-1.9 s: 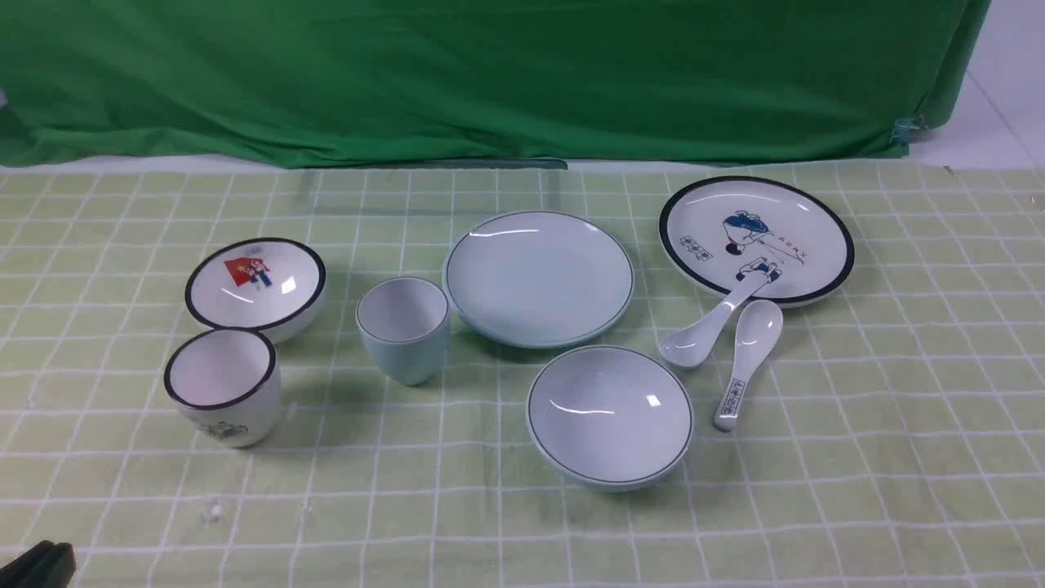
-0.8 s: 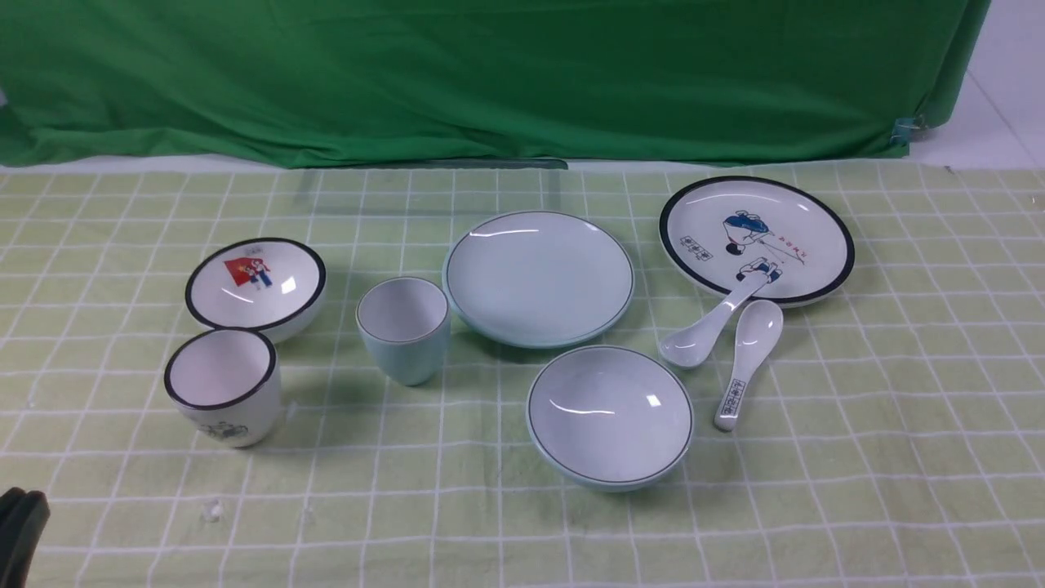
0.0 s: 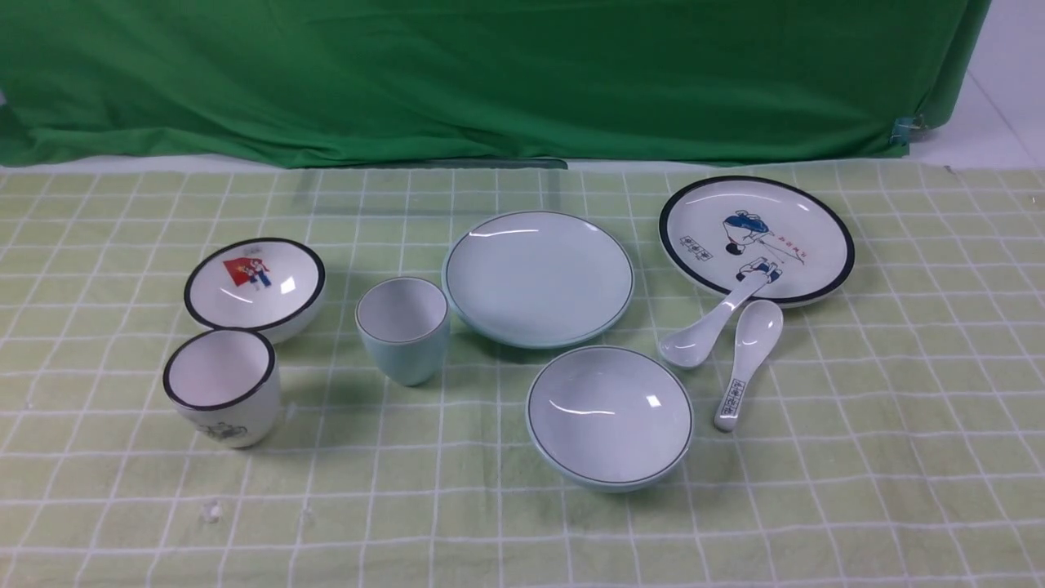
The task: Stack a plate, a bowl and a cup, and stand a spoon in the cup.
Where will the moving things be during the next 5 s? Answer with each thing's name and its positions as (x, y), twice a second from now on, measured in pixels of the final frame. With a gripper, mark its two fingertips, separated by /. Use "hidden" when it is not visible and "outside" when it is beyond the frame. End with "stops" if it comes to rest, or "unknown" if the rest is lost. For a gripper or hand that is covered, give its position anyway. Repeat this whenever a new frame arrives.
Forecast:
pale blue bowl: (609, 418) (609, 418) (609, 418) (609, 415) (540, 278) (539, 266) stops
pale blue cup: (403, 330) (403, 330) (403, 330) (403, 330) (403, 330) (403, 330) (403, 330) (389, 333) (406, 317) (422, 302) (448, 285)
robot's left gripper: outside outside (227, 442)/(229, 442) (258, 427)/(259, 427) (280, 414)/(281, 414) (329, 330)/(334, 331) (370, 286)/(417, 296) (386, 297)/(386, 297) (398, 304)/(441, 311) (378, 285)/(429, 297) (422, 221)/(426, 222)
robot's right gripper: outside outside (761, 350)/(793, 334) (664, 400)/(677, 395) (596, 208)/(603, 205) (583, 236)/(605, 226) (662, 236)/(702, 208) (694, 187)/(738, 158) (709, 174)/(754, 146) stops

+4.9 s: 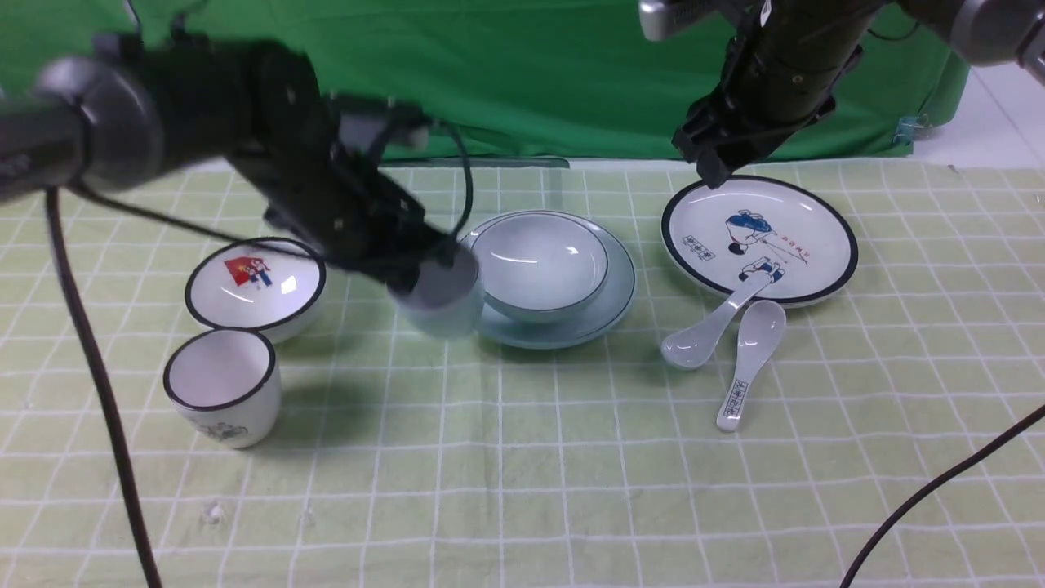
pale blue cup: (436, 289) (495, 268) (543, 251) stops
plain pale ceramic spoon: (712, 323) (712, 323) (712, 323) (712, 326) (713, 338) (718, 341) (612, 122) (560, 170) (522, 204) stops
robot's left gripper: (406, 284)/(409, 285) (505, 229)/(508, 230) (479, 194)/(515, 209) (347, 75)/(409, 94) (144, 239)/(204, 264) outside/(56, 335) (102, 349)/(105, 350) (118, 324)/(118, 324) (120, 307)/(121, 307) stops
robot's right gripper: (709, 174)/(754, 146) (708, 173)/(754, 146) (709, 184)/(757, 163) (698, 283)/(746, 283) (698, 306)/(746, 306) (697, 306)/(705, 305) (595, 89)/(603, 86) (512, 134)/(532, 120) outside outside (986, 435)/(987, 434)

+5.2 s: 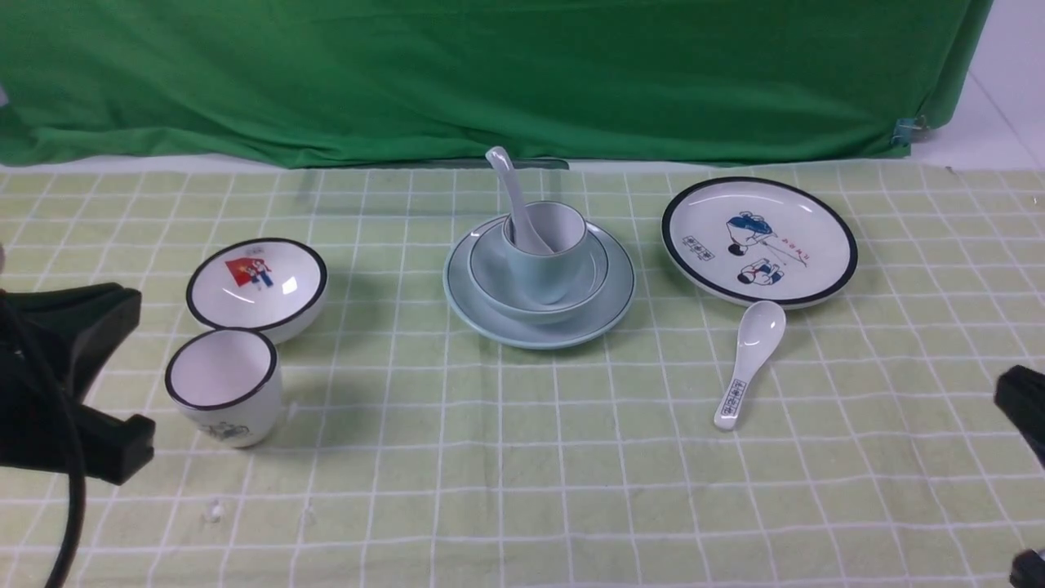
robot's left gripper: (120, 304)/(121, 304) (127, 299)/(128, 300) (139, 302)/(140, 302) (135, 340)/(136, 341) (82, 459)/(83, 460) (86, 534)/(87, 534) (37, 534)/(39, 534) stops
robot's right gripper: (1010, 378)/(1011, 377) outside outside outside outside outside outside outside outside outside outside

